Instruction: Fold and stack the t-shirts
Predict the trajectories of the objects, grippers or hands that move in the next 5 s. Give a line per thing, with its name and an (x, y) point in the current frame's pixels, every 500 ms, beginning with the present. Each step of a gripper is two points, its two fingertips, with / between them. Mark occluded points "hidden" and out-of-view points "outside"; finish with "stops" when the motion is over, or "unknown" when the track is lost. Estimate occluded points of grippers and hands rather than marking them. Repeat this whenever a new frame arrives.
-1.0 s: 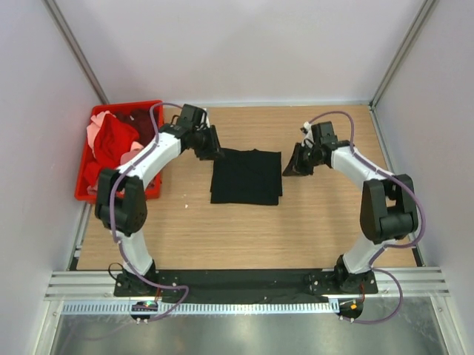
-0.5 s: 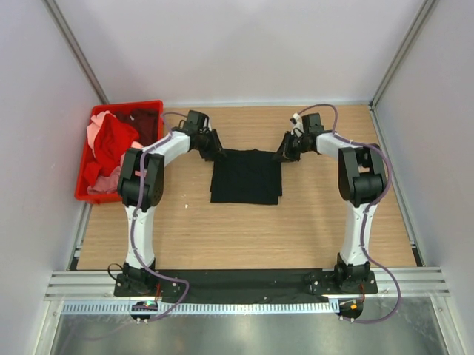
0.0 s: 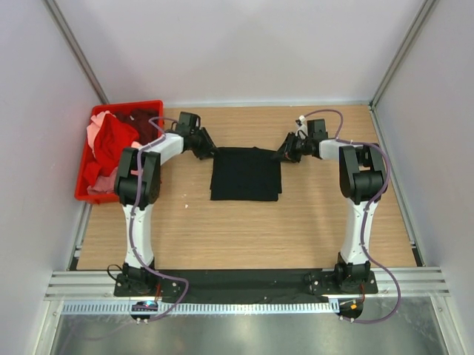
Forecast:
folded black t-shirt: (246, 174) (246, 174) (246, 174) (246, 174) (246, 174) (246, 174) (258, 171) (291, 150) (324, 128) (338, 121) (338, 121)
robot's left gripper: (214, 156)/(219, 152) (202, 138)/(210, 134) (186, 179)/(207, 176) (177, 187)/(199, 186) (176, 187)/(198, 185) (176, 187)/(198, 185) (176, 187)/(198, 185) (178, 188)/(199, 187) (178, 188)/(199, 186) (176, 187)/(198, 186) (174, 186)/(196, 185)
robot's right gripper: (272, 158)/(274, 159) (278, 148)/(290, 155) (285, 168)/(305, 175) (273, 166)/(292, 171) (265, 169)/(281, 171) (272, 175)/(277, 176) (285, 167)/(285, 167) (326, 137)/(326, 137) (351, 125)/(351, 125) (361, 121)/(362, 121) (356, 121)/(363, 123)

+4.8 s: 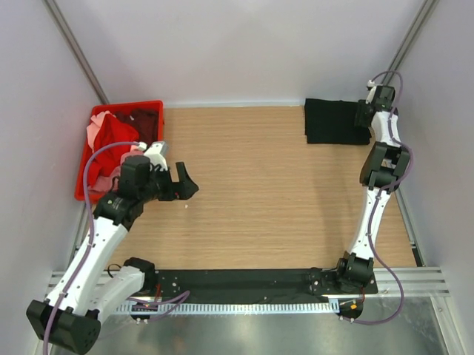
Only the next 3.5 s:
robot's left gripper: (175, 187)/(197, 186) (174, 184)/(197, 184) (175, 184)/(197, 184) (176, 183)/(198, 184) (178, 173)/(200, 173) (183, 181)/(203, 179) (179, 190)/(199, 190) unknown
robot's right gripper: (357, 123)/(367, 124) (346, 116)/(347, 116) (339, 134)/(340, 135) (341, 134)/(345, 136) (332, 123)/(350, 136) (317, 177)/(335, 188) (311, 182)/(328, 191) unknown

